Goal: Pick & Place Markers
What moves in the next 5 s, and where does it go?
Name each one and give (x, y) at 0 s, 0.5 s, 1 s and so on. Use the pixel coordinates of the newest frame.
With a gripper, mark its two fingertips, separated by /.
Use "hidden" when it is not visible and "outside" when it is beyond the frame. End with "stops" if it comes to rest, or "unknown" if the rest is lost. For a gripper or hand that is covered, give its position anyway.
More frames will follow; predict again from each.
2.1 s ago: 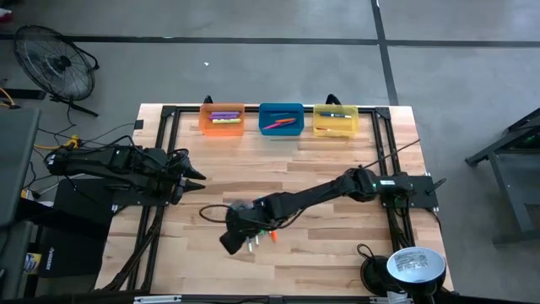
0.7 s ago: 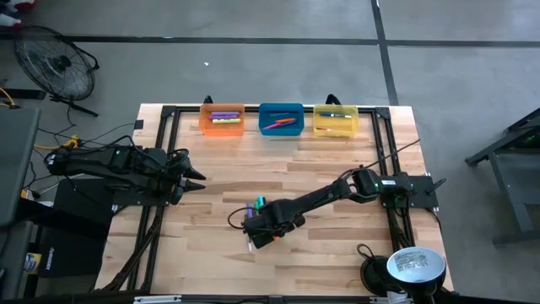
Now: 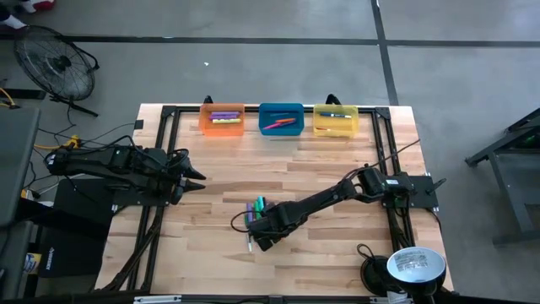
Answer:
robot's left gripper: (206, 179)/(205, 187) (206, 179)/(205, 187) (206, 179)/(205, 187) (206, 179)/(205, 187) (206, 179)/(205, 186) (206, 178)/(205, 186) (206, 174)/(206, 182) (202, 167)/(205, 173) (201, 161)/(205, 167) (199, 156)/(204, 161) (199, 155)/(203, 160)
robot's right gripper: (279, 235)/(283, 231) (280, 232)/(282, 230) (279, 230)/(280, 229) (273, 219)/(275, 218) (268, 207)/(269, 206) (264, 186)/(265, 185) (265, 155)/(266, 154) (276, 128)/(276, 127) (285, 111)/(285, 109) (275, 106)/(276, 104) (281, 115)/(281, 114)

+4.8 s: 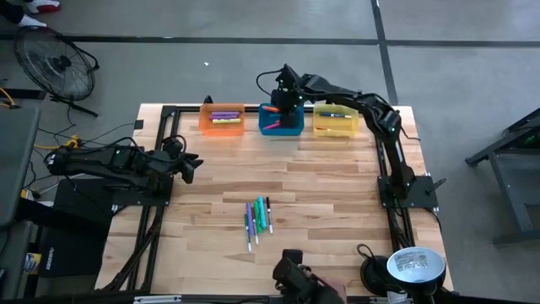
orange marker: (275, 110) (279, 113) (282, 116) (284, 118) hidden hidden hidden hidden (285, 117) stops
robot's left gripper: (199, 156)/(204, 160) (198, 154)/(203, 159) (198, 155)/(203, 159) (198, 154)/(203, 159) (198, 155)/(203, 159) (199, 159)/(204, 163) (198, 165)/(201, 170) (198, 165)/(201, 170) stops
robot's right gripper: (277, 112)/(278, 110) (286, 121)/(286, 120) (288, 122)/(288, 119) (289, 116)/(289, 113) (280, 119)/(283, 113) (268, 135)/(273, 128) (256, 163)/(263, 156) (256, 186)/(267, 179) (262, 194)/(276, 190) (265, 203)/(279, 199) (245, 210)/(258, 206)

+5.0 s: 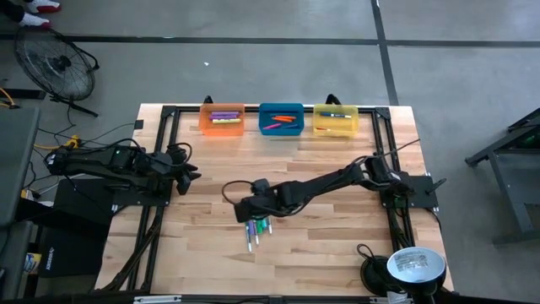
white marker with green cap: (247, 233) (247, 233) (247, 233) (247, 233) (239, 234) (232, 237) (225, 239) (221, 240) (221, 241) (225, 239) (230, 237)
purple marker: (250, 219) (250, 219) (250, 219) (250, 219) (244, 220) (237, 220) stops
robot's right gripper: (245, 210)/(258, 206) (249, 207)/(263, 203) (262, 211)/(275, 207) (266, 215)/(279, 211) (270, 220)/(283, 215) (273, 227)/(285, 221) (277, 225)/(282, 223) (279, 225)/(280, 225) (279, 224)/(279, 224) (275, 215)/(275, 214) (277, 198)/(278, 198)

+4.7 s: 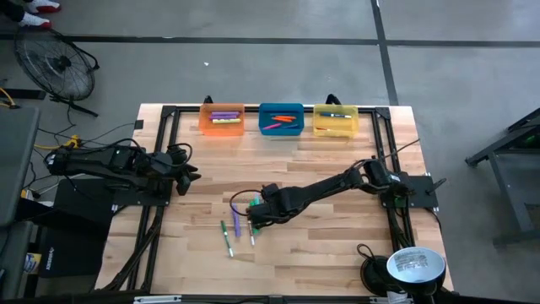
robot's right gripper: (274, 210)/(274, 210) (285, 187)/(286, 186) (306, 156)/(307, 155) (325, 124)/(325, 124) (337, 119)/(338, 119) (351, 124)/(351, 124) (337, 118)/(337, 117) (335, 121)/(336, 117) (336, 123)/(339, 117) (318, 114)/(323, 108) (289, 113)/(294, 108)

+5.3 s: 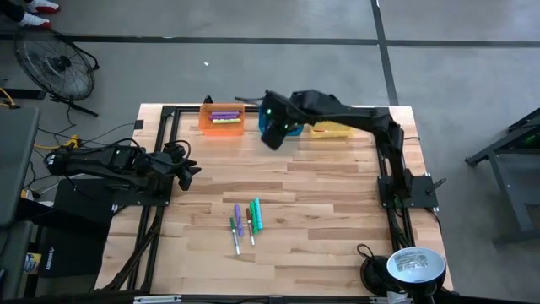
robot's left gripper: (197, 163)/(201, 168) (197, 163)/(201, 168) (202, 178)/(204, 184) (209, 187)/(212, 192) (219, 204)/(224, 207) (229, 221)/(235, 222) (231, 227)/(238, 229) (228, 234)/(236, 235) (233, 244)/(241, 244) (235, 248)/(244, 247) (230, 248)/(239, 247)
robot's right gripper: (276, 130)/(280, 125) (260, 161)/(265, 155) (267, 180)/(274, 174) (290, 175)/(297, 170) (306, 178)/(312, 173) (322, 175)/(327, 170) (327, 185)/(332, 180) (328, 190)/(332, 183) stops

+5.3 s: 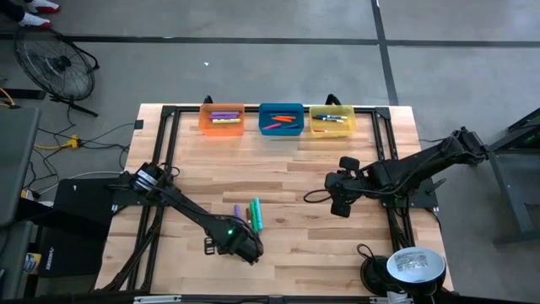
white marker with green cap: hidden hidden hidden hidden hidden (265, 199) (288, 191) (294, 189) (295, 189) (297, 188) (306, 168)
robot's left gripper: (231, 249)/(240, 248) (235, 247)/(241, 246) (238, 245)/(239, 245) (238, 240)/(239, 240) (239, 227)/(239, 227) (262, 211)/(263, 211) (289, 200)/(289, 200) (291, 200)/(292, 200) (291, 200)/(292, 200) (276, 192)/(277, 193) (239, 178)/(240, 178)
robot's right gripper: (329, 191)/(331, 183) (329, 192)/(331, 184) (330, 193)/(331, 185) (330, 193)/(331, 185) (323, 197)/(324, 189) (307, 205)/(306, 197) (296, 203)/(295, 195) (292, 197)/(291, 189) (293, 197)/(292, 195) (295, 193)/(294, 192) (302, 171)/(302, 170)

